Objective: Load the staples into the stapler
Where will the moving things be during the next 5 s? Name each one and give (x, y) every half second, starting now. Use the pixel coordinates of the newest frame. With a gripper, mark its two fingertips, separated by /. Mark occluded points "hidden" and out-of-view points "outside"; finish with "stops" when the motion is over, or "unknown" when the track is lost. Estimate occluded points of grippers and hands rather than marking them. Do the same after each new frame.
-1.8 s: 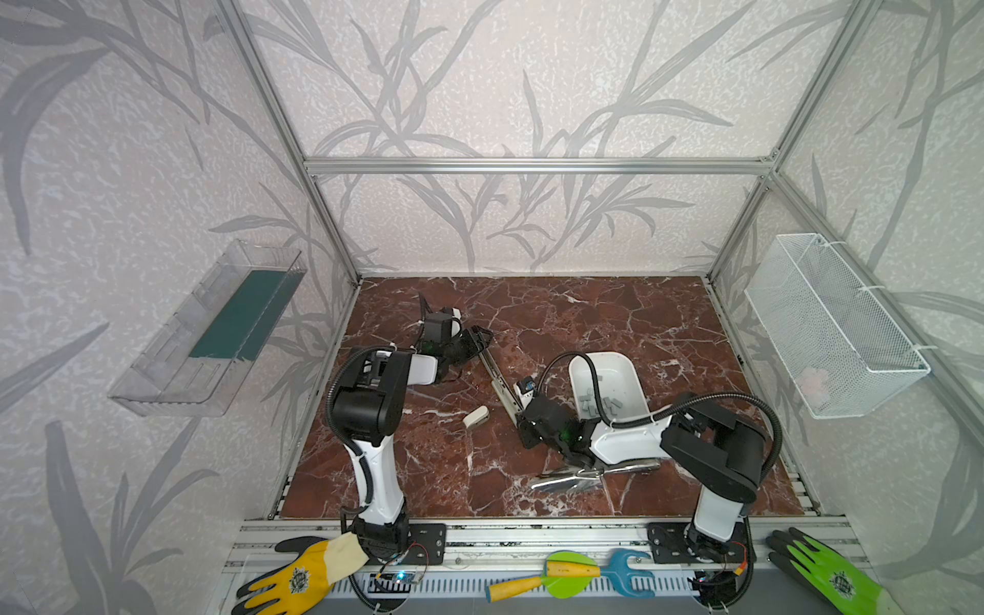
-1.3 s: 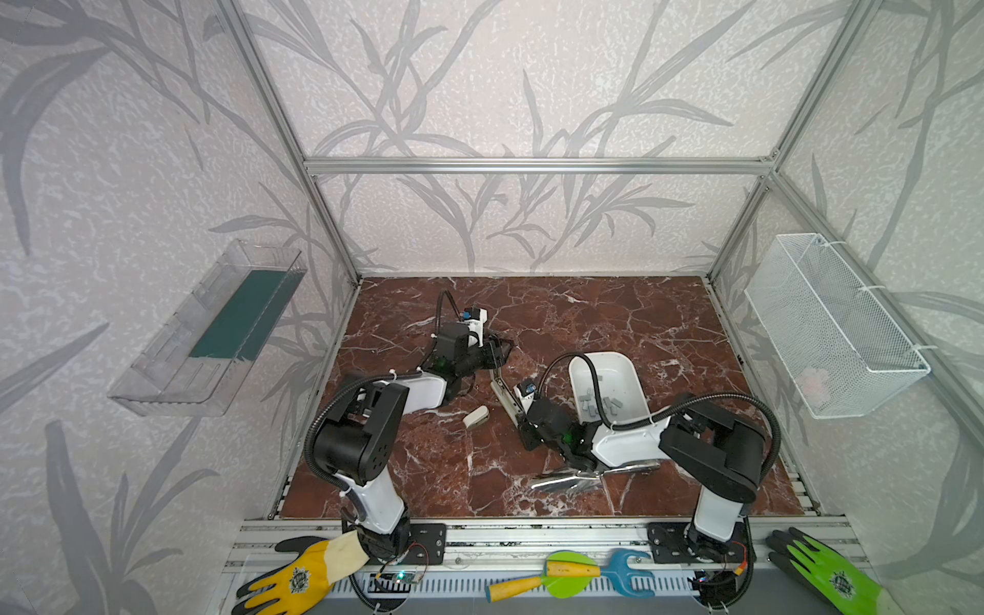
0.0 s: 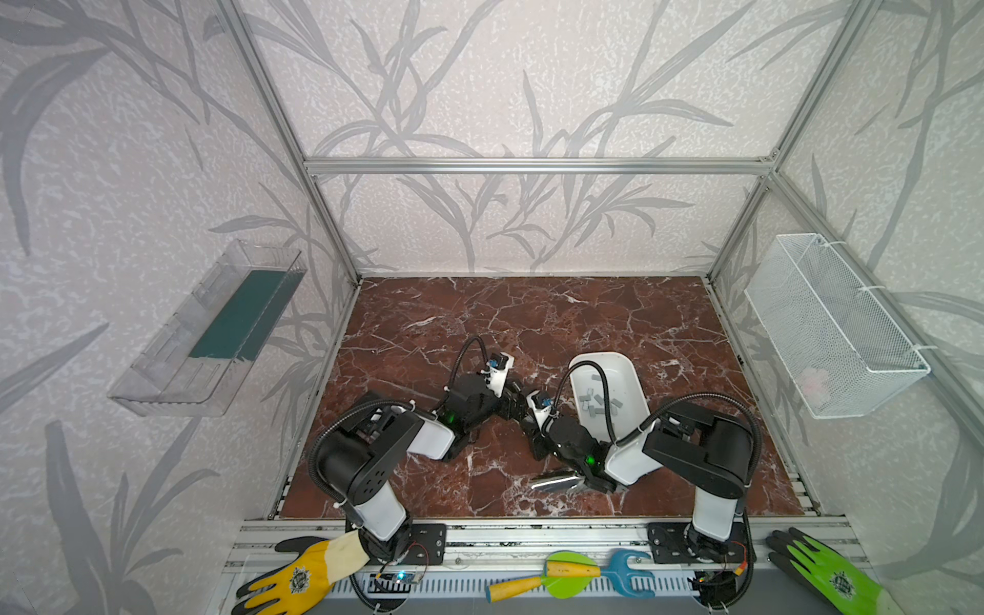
white tray of staples: (609, 397) (609, 397) (609, 397) (609, 397) (609, 397) (610, 396) (613, 396) (616, 395) (624, 391) stops
robot's left gripper: (508, 374)/(536, 391) (510, 379)/(538, 398) (512, 378)/(539, 398) (481, 370)/(510, 378) (477, 379)/(504, 384) (486, 362)/(515, 368) (510, 365)/(536, 368) (514, 369)/(540, 371) stops
robot's right gripper: (519, 423)/(528, 417) (520, 428)/(535, 418) (520, 426)/(537, 414) (511, 395)/(521, 389) (507, 405)/(513, 401) (521, 404)/(536, 395) (539, 422)/(554, 413) (542, 419)/(557, 411) (557, 418)/(583, 406) (550, 425)/(567, 416) (553, 419)/(559, 416)

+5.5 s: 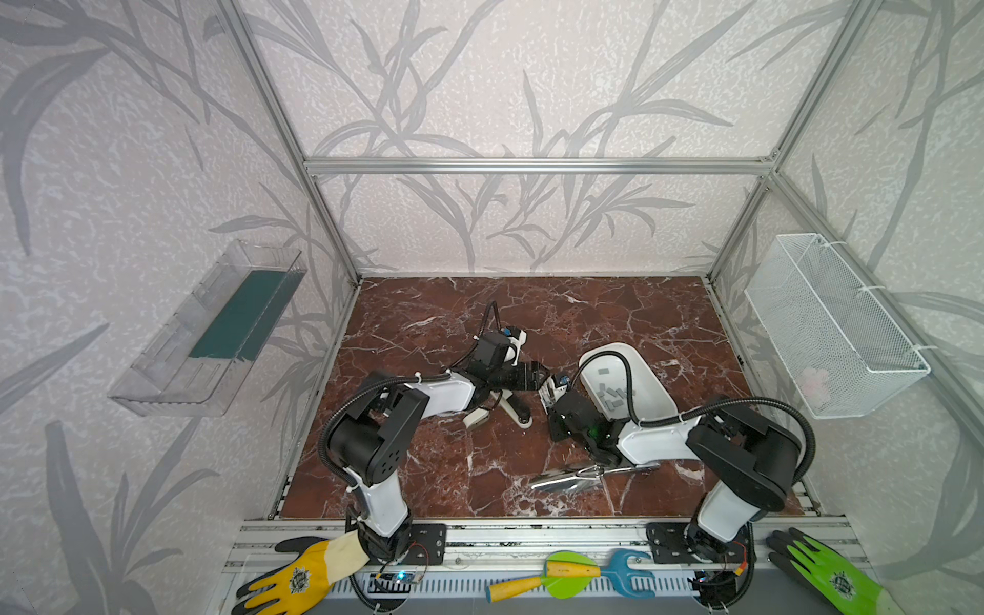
robot's left gripper: (525, 372)/(550, 373) (538, 375)/(554, 376) (546, 377)/(559, 379) (546, 387)/(557, 391) (535, 378)/(548, 382) (531, 376)/(544, 379) (534, 379)/(546, 383) (532, 379)/(545, 382) (469, 325)/(502, 325) (400, 348)/(440, 337) (437, 382)/(469, 373)
robot's right gripper: (548, 409)/(554, 407) (544, 406)/(550, 404) (544, 405)/(550, 403) (545, 410)/(558, 405) (548, 402)/(559, 397) (540, 398)/(547, 395) (535, 405)/(540, 403) (533, 411)/(544, 407) (557, 355)/(598, 349) (654, 347)/(690, 353) (558, 419)/(584, 402)

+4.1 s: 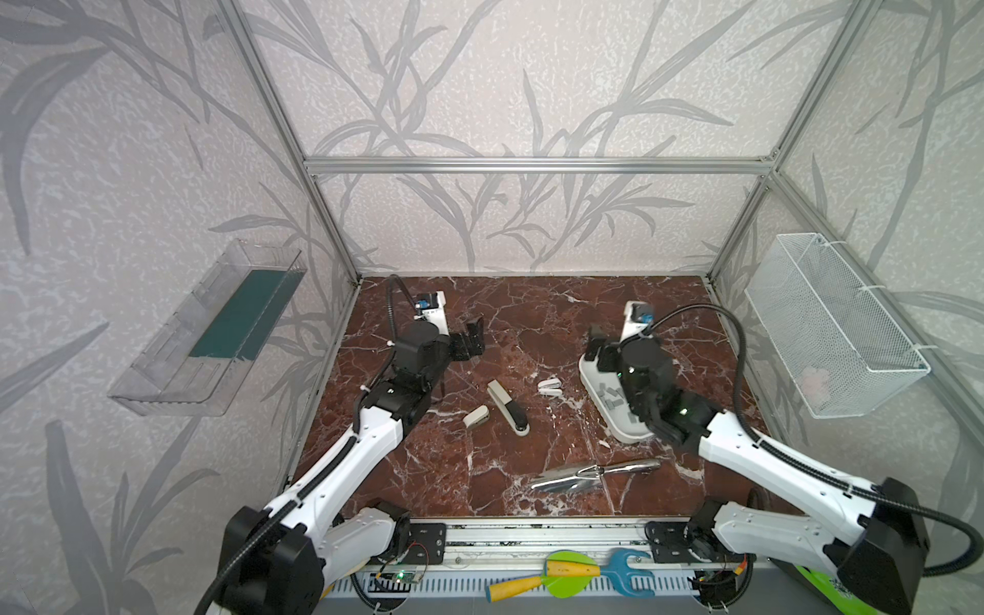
robot's left gripper: (444, 322)/(482, 320) (401, 351)/(440, 340) (441, 383)/(472, 374) (446, 381)/(476, 373) (447, 380)/(476, 372) (447, 380)/(477, 372) (446, 380)/(476, 371) (447, 381)/(477, 372) (446, 380)/(476, 372) (446, 378)/(475, 371) (437, 371)/(470, 362)
robot's right gripper: (593, 325)/(637, 328) (639, 359)/(670, 362) (554, 420)/(580, 403) (538, 411)/(562, 394) (535, 403)/(557, 387) (543, 400)/(553, 393) (546, 399)/(549, 396) (545, 388)/(548, 386) (545, 382)/(546, 379) (559, 388)/(561, 382) (544, 374)/(557, 358)

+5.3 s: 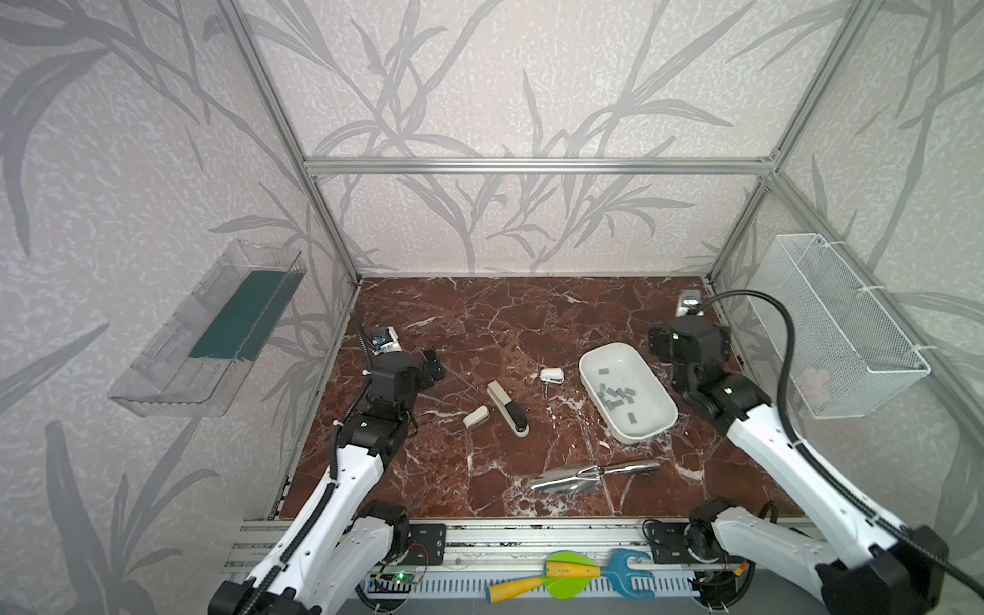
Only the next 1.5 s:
robot's left gripper: (393, 363)/(432, 348) (363, 376)/(403, 360) (366, 373)/(404, 359) (370, 368)/(409, 355)
robot's right gripper: (658, 325)/(706, 325) (675, 357)/(715, 368) (660, 360)/(698, 369) (630, 360)/(664, 358)

